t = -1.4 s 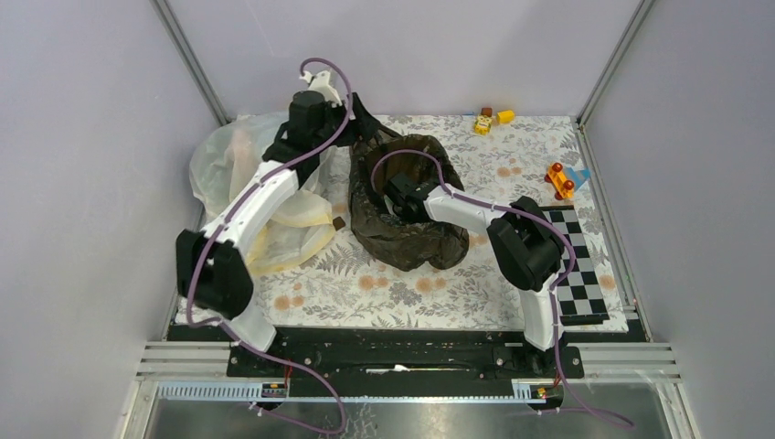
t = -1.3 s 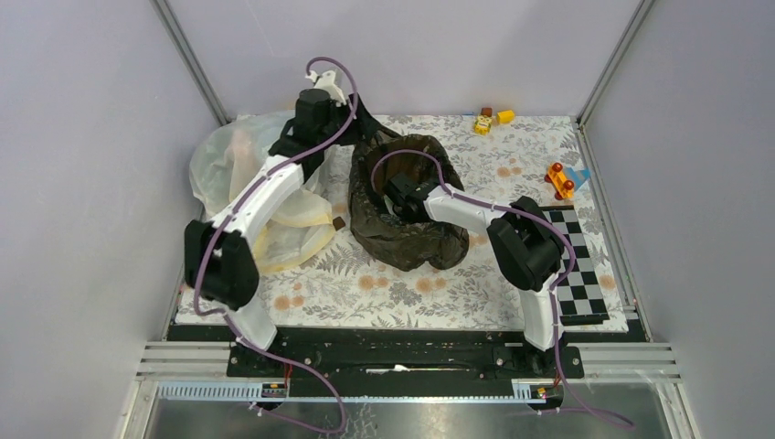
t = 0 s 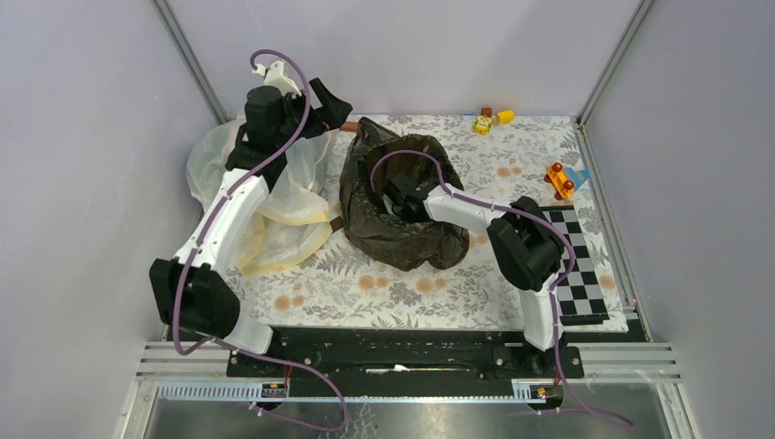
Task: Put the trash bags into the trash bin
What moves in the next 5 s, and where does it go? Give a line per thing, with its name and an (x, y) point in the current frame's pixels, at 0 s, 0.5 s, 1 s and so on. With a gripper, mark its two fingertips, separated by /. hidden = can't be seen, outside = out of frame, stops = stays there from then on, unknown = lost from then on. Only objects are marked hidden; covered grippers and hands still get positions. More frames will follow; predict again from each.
bin lined with black bag: (404, 199) (404, 200) (403, 200) (403, 200) (402, 199) (402, 198) (403, 196) (403, 195) (403, 195) (404, 189) (406, 174)
robot's left gripper: (324, 116)/(351, 106) (361, 140)/(379, 142) (367, 148)/(374, 149) (366, 147)/(374, 149) (367, 141)/(376, 143) (365, 144)/(383, 148) (352, 139)/(385, 144) (334, 145)/(368, 143) (347, 164)/(367, 161) (357, 165)/(357, 165) (367, 131)/(371, 131)
robot's right gripper: (414, 253)/(414, 253) (413, 254)/(413, 254) (411, 250)/(411, 250) (408, 237)/(408, 237) (410, 228)/(410, 228) (409, 213)/(410, 213) (410, 191)/(417, 188) (431, 164)/(459, 158) (444, 168)/(454, 166) (447, 167)/(447, 167) (453, 140)/(460, 140)

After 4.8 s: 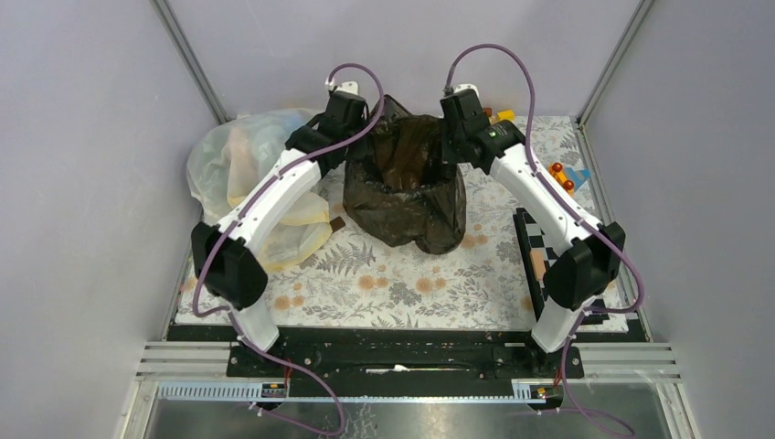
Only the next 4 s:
bin lined with black bag: (404, 178) (410, 167) stops
robot's left gripper: (362, 148)/(362, 148) (356, 132)/(388, 127) (313, 169)/(347, 161) (317, 221)/(349, 217) (301, 214)/(333, 211) (279, 207)/(313, 203) (279, 216)/(311, 215) (277, 211)/(309, 211) (274, 210)/(306, 209)
robot's right gripper: (451, 154)/(451, 154) (447, 131)/(477, 130) (494, 148)/(534, 154) (501, 221)/(537, 223) (506, 221)/(541, 226) (517, 219)/(549, 227) (506, 208)/(538, 212) stops

